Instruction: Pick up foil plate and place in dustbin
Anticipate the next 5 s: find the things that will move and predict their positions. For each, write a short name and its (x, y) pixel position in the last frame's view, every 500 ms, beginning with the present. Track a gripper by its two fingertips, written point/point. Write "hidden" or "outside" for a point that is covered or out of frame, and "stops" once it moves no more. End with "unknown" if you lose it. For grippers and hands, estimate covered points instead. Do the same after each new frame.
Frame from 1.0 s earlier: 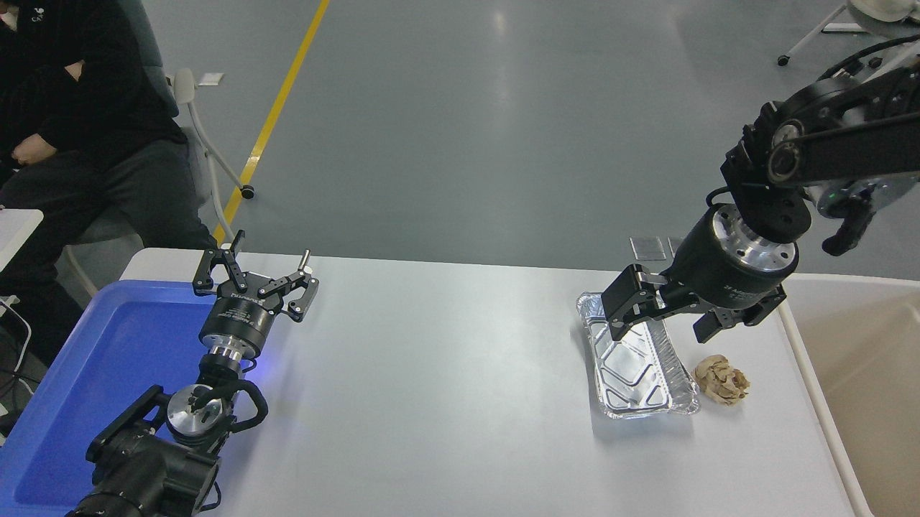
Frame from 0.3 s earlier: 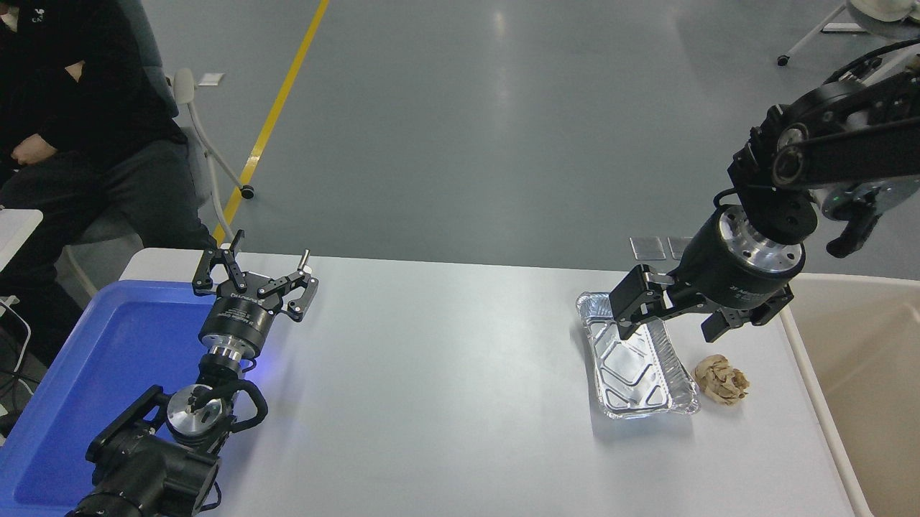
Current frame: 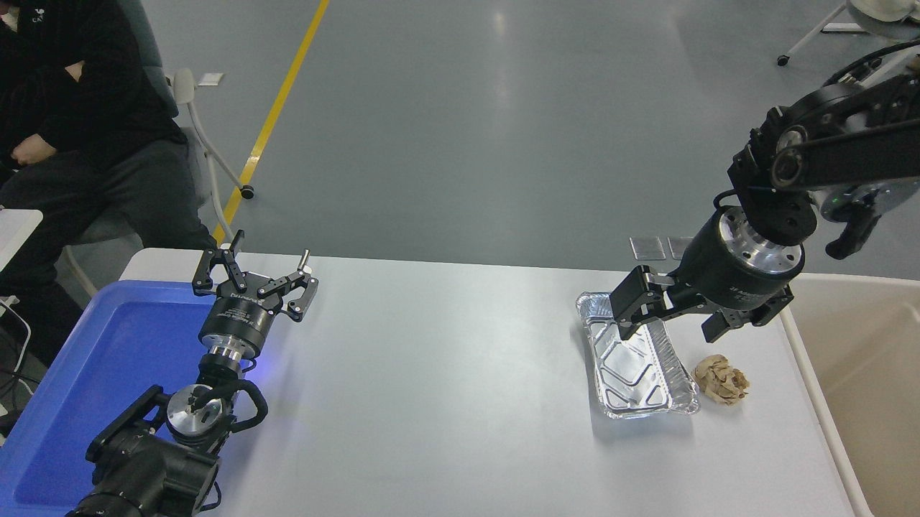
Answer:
robot's right gripper: (629, 332)/(706, 335) (630, 318)/(706, 321) (643, 312)/(718, 315) (636, 308)/(708, 312) (638, 327)/(704, 328) (654, 332)/(716, 329) (657, 322)/(714, 314) (641, 322)/(695, 316) (642, 333)/(694, 327) (659, 343)/(674, 341) (674, 344)/(674, 344)

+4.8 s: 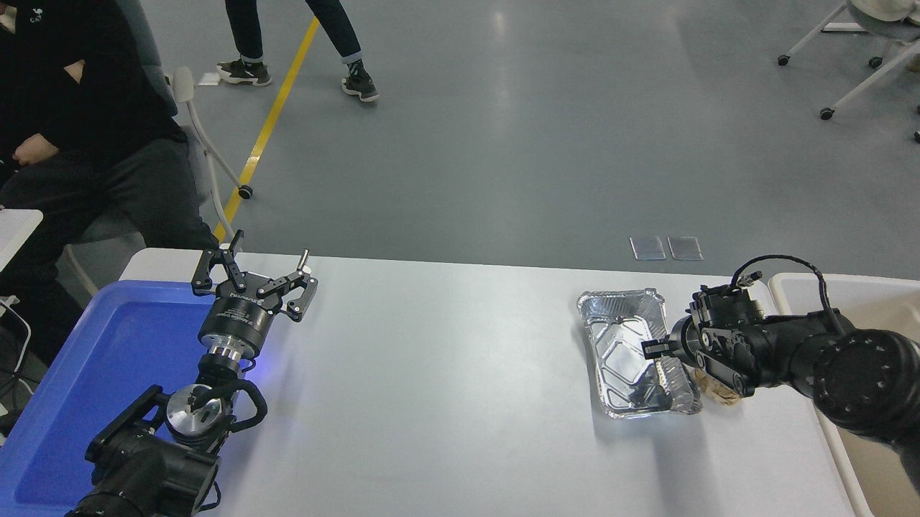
aluminium foil tray: (635, 355) (635, 349) (658, 283) (723, 193) (825, 140) (911, 106) hidden (911, 355) hidden hidden hidden
robot's right gripper: (672, 344)/(672, 344) (670, 341)/(670, 341) (687, 284)/(687, 284) (754, 196)/(754, 196) (859, 131)/(859, 131) outside outside outside outside outside (867, 165)/(877, 223)

